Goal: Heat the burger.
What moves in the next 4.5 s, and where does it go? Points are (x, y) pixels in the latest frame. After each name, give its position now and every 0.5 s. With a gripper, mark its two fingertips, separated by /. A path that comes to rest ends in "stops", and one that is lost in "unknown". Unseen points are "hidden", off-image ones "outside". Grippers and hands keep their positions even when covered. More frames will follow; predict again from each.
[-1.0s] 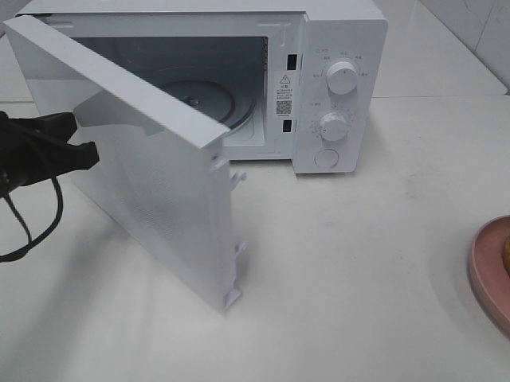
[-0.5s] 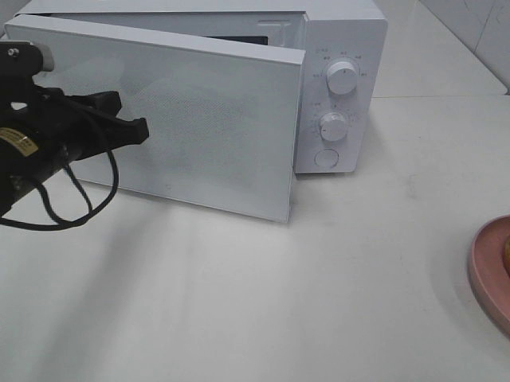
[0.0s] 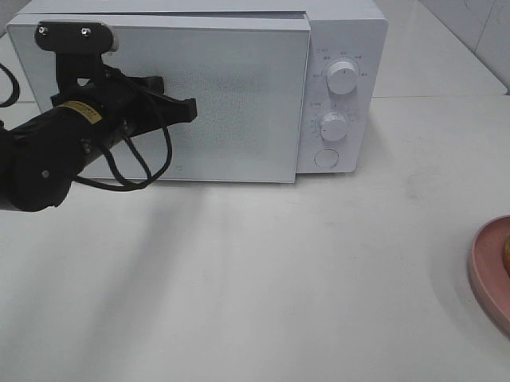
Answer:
black robot gripper: (194, 109)/(162, 84) (241, 107)/(205, 85) (269, 105)/(232, 85) (244, 158)/(219, 130) (218, 210)/(206, 174) (84, 213)/(54, 151) outside outside outside outside

